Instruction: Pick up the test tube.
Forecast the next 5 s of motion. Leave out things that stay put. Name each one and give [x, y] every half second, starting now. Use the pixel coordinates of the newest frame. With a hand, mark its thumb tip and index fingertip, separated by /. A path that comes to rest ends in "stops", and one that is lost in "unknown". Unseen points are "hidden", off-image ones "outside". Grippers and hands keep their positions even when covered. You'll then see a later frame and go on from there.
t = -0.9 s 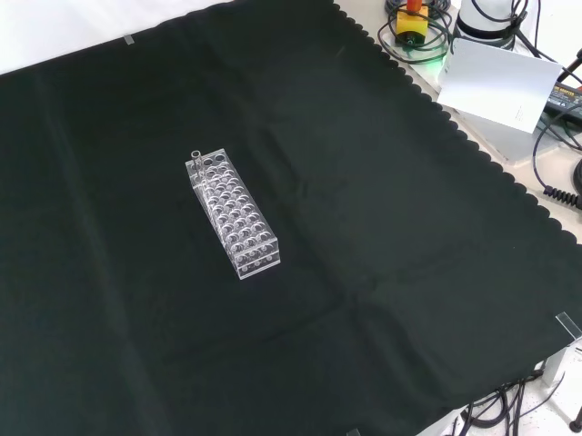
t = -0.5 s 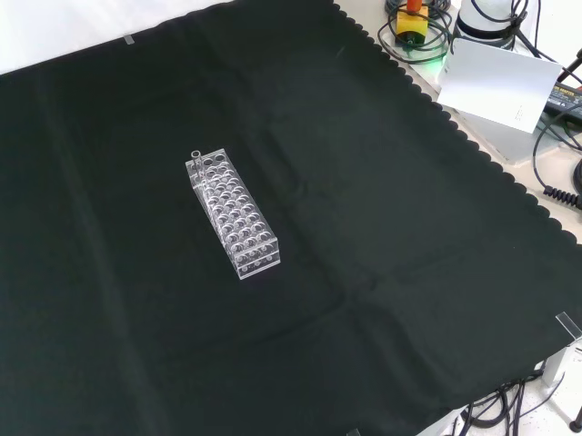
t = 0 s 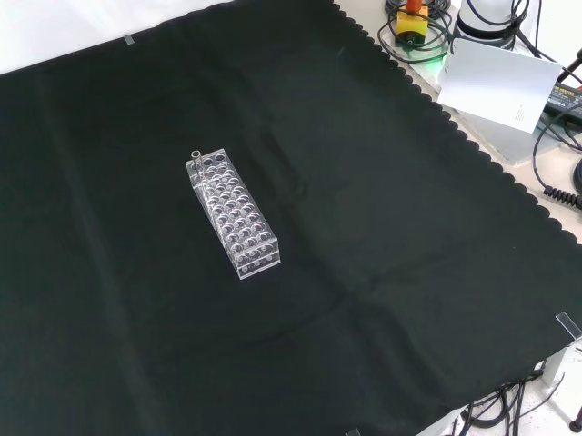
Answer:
white and black robot hand: outside outside [277, 21]/[211, 16] [255, 61]/[192, 60] [234, 102]/[173, 104] [223, 126]/[167, 133] [216, 147]/[163, 158] [217, 156]/[167, 167] [218, 159]/[171, 170] [214, 161]/[178, 170] [210, 165]/[189, 170]

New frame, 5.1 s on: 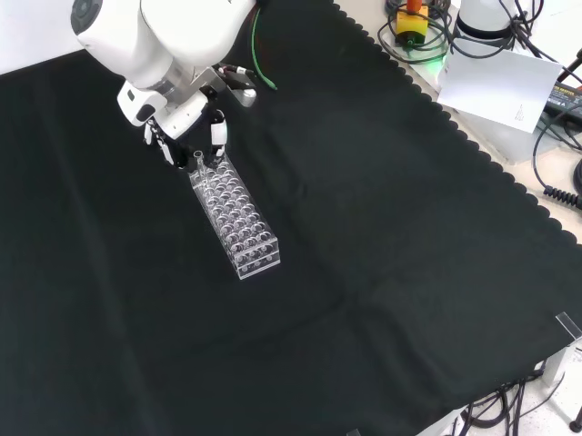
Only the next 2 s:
clear test tube: [204, 178] [201, 173] [198, 169] [195, 164] [188, 150]
white and black robot hand: [209, 165]/[191, 170] [207, 160]/[188, 164] [206, 154]/[186, 158] [204, 148]/[183, 152] [197, 133]/[175, 135]

